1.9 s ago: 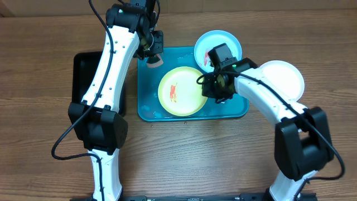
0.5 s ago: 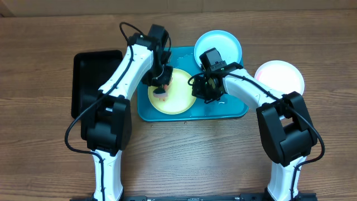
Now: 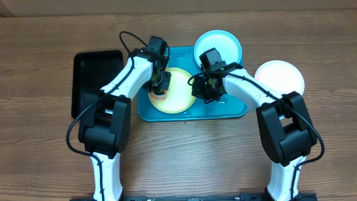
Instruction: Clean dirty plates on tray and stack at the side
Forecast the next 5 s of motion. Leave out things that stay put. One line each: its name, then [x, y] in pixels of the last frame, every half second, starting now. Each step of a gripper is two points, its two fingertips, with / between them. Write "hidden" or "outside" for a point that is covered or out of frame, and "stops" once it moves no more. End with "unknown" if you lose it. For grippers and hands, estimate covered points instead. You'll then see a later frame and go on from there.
yellow plate: [172, 90] [172, 90] [172, 89] [172, 89] [172, 91] [171, 93] [170, 95] [171, 96] [171, 96] [174, 95] [186, 91]
pink and dark sponge: [159, 94] [168, 98] [171, 97] [161, 92] [162, 94] [166, 99] [174, 96] [171, 97] [168, 101] [166, 84] [151, 70]
robot's left gripper: [161, 88]/[161, 88] [170, 96]/[170, 96] [172, 96]/[172, 96] [155, 84]/[156, 84] [179, 95]/[179, 95] [159, 88]/[159, 88] [177, 92]/[177, 92] [150, 92]/[150, 92] [173, 97]/[173, 97] [153, 84]/[154, 84] [149, 62]/[149, 62]
robot's right gripper: [196, 95]/[196, 95] [196, 95]/[196, 95] [196, 95]/[196, 95] [195, 94]/[195, 94] [197, 98]/[197, 98] [195, 99]/[195, 99] [195, 99]/[195, 99] [194, 99]/[194, 99] [196, 99]/[196, 99] [196, 99]/[196, 99] [209, 94]/[209, 94]

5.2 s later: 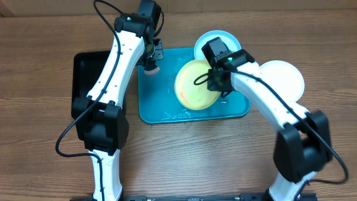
yellow plate: [199, 84] [220, 68] [220, 61] [227, 63] [264, 65] [282, 76] [280, 83] stops
light blue plate: [218, 52] [218, 52] [218, 52] [218, 52] [218, 52] [218, 52] [218, 52] [218, 52] [213, 59] [203, 71] [194, 82]
robot's right gripper: [224, 85]/[224, 85] [241, 78]/[241, 78] [241, 74]/[241, 74] [247, 75]/[247, 75] [292, 77]/[292, 77] [301, 96]/[301, 96] [281, 72]/[296, 85] [228, 62]/[236, 69] [231, 68]/[235, 71] [226, 86]/[226, 87] [203, 89]/[219, 91]

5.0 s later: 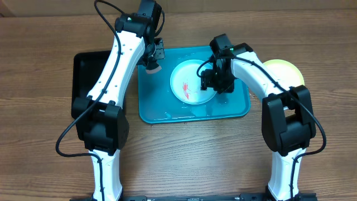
light blue plate: [194, 82] [194, 82] [195, 82] [195, 82] [193, 82] [186, 81] [179, 82] [178, 83] [178, 84] [175, 86] [173, 89]
pink and dark sponge: [153, 68] [153, 67] [154, 67] [154, 66] [154, 66] [158, 69] [165, 79] [172, 90] [183, 92] [175, 90] [167, 88]
robot's left gripper: [151, 60]/[151, 60] [151, 59]/[152, 59] [151, 59]/[152, 59] [152, 58]/[152, 58] [152, 58]/[152, 58] [153, 60]/[153, 60] [167, 72]/[167, 72] [168, 85]/[168, 85] [179, 83]/[179, 83] [163, 90]/[163, 90] [177, 81]/[178, 81]
robot's right gripper: [203, 89]/[219, 91] [206, 78]/[216, 75] [209, 79]/[216, 77] [213, 66]/[222, 64] [214, 75]/[217, 74] [210, 82]/[211, 82] [201, 85]/[201, 85] [201, 85]/[201, 85] [201, 85]/[201, 85] [201, 86]/[201, 86] [199, 90]/[199, 90]

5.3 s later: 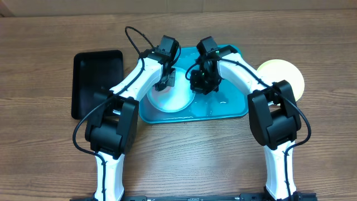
light blue plate: [171, 90] [171, 96] [171, 90] [171, 89] [171, 88] [170, 91] [171, 89] [171, 90] [174, 89] [193, 74] [213, 64]
pink and dark sponge: [162, 87] [168, 99] [167, 88] [168, 88] [170, 89] [164, 97] [165, 89] [176, 91] [168, 76] [159, 69] [159, 69]
robot's left gripper: [160, 82]/[160, 82] [172, 96]/[172, 97] [164, 81]/[164, 81] [170, 98]/[171, 99] [169, 83]/[169, 83] [176, 96]/[176, 96] [162, 84]/[163, 84] [180, 91]/[180, 91] [164, 63]/[164, 63] [159, 62]/[159, 62] [159, 61]/[159, 61]
robot's right gripper: [195, 92]/[195, 92] [195, 94]/[195, 94] [194, 91]/[194, 91] [195, 91]/[195, 91] [195, 90]/[195, 90] [194, 91]/[194, 91] [194, 91]/[194, 91] [194, 92]/[194, 92] [196, 91]/[196, 91] [218, 75]/[218, 75] [241, 74]/[241, 74]

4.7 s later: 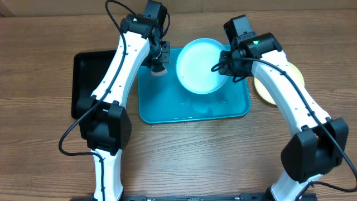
light blue plate: [203, 66] [219, 63] [224, 56] [224, 52] [225, 57] [247, 68] [274, 80] [280, 82] stops
pink and dark sponge: [159, 69] [159, 69] [159, 69] [159, 69] [159, 68] [158, 70] [157, 73] [140, 81] [123, 89] [117, 98] [114, 98]
robot's left gripper: [158, 62]/[159, 62] [159, 61]/[159, 61] [159, 61]/[159, 61] [159, 61]/[159, 61] [159, 60]/[159, 60] [159, 60]/[159, 60] [157, 64]/[157, 64] [128, 68]/[128, 68] [115, 83]/[115, 83] [112, 93]/[112, 93] [108, 95]/[108, 95]
robot's right gripper: [231, 70]/[231, 70] [245, 74]/[245, 74] [246, 68]/[246, 68] [247, 66]/[247, 66] [248, 67]/[248, 67] [299, 78]/[299, 78] [292, 92]/[300, 102] [278, 77]/[297, 95] [255, 73]/[277, 87] stops

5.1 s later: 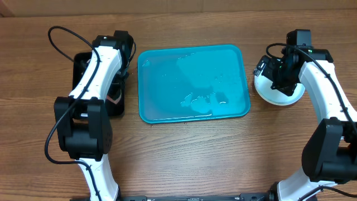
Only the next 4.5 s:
robot's left gripper: [109, 93]/[109, 93] [111, 89]/[112, 89] [105, 90]/[106, 90] [102, 90]/[108, 89] [94, 90]/[115, 89] [124, 76]/[152, 77] [126, 56]/[159, 56] stops
robot's right gripper: [254, 74]/[277, 87] [254, 74]/[277, 88] [255, 75]/[277, 88] [255, 75]/[277, 88] [255, 75]/[277, 88] [254, 71]/[276, 82] [278, 39]/[308, 51] [282, 54]/[314, 66] [288, 48]/[323, 51] [262, 105]/[293, 101]

